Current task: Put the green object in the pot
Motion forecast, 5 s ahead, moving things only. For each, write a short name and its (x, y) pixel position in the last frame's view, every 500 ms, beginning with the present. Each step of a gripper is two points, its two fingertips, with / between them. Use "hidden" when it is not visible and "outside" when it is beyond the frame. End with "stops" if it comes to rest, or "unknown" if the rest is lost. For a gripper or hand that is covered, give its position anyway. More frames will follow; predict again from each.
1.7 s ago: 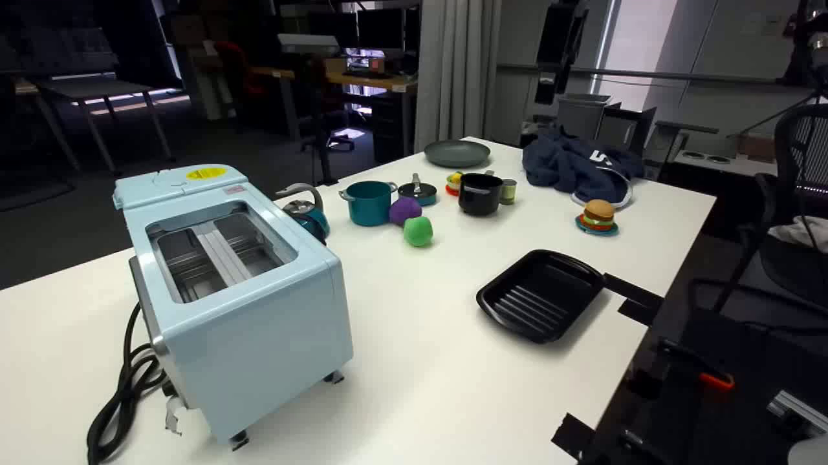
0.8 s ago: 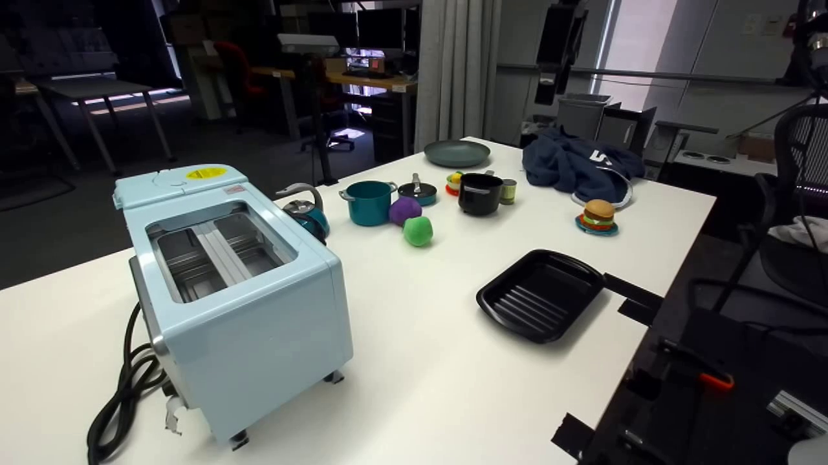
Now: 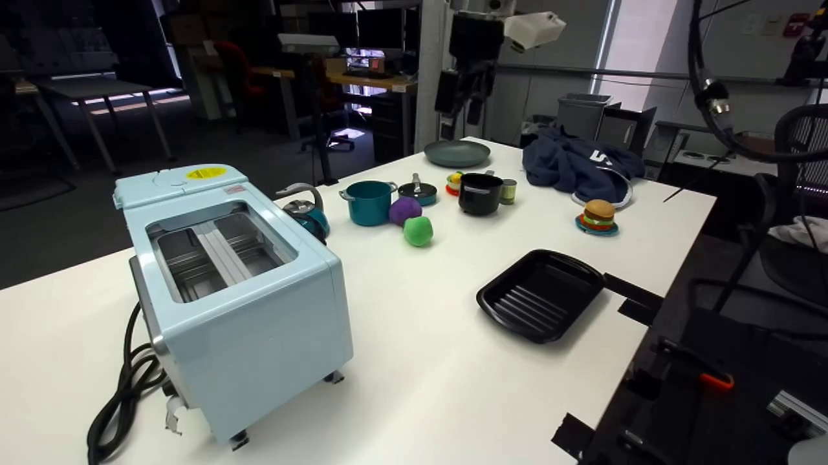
green plush toy: (418, 231) (418, 231) (418, 231) (418, 231) (418, 231) (418, 231) (419, 230) (422, 216) (433, 190) (449, 162) (466, 149)
gripper: (473, 123)/(449, 137) (450, 132)/(425, 146) (449, 132)/(424, 146) (426, 155)/(399, 169) (404, 199)/(377, 215) (422, 210)/(396, 229) (423, 221)/(402, 240) (426, 211)/(419, 218) (420, 177)/(414, 180) (443, 139)/(437, 141) (462, 145)/(456, 146)

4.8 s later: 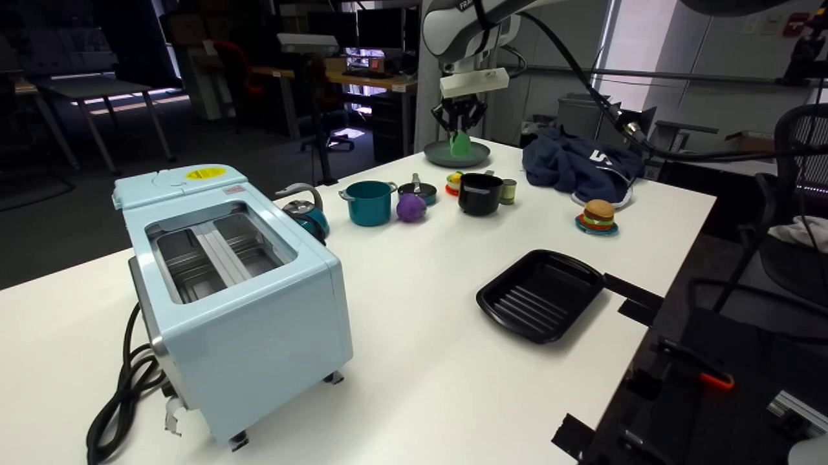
green plush toy: (459, 145) (477, 156) (494, 167) (501, 171) (485, 159) (474, 155) (470, 168) (468, 177) (468, 178) (468, 178) hidden
gripper: (464, 141)/(458, 143) (462, 159)/(456, 161) (489, 174)/(484, 176) (502, 165)/(496, 166) (469, 148)/(464, 149) (483, 149)/(478, 151) (476, 168)/(470, 169) (471, 175)/(465, 177) (471, 176)/(465, 177) (471, 176)/(465, 177) (482, 173)/(475, 175)

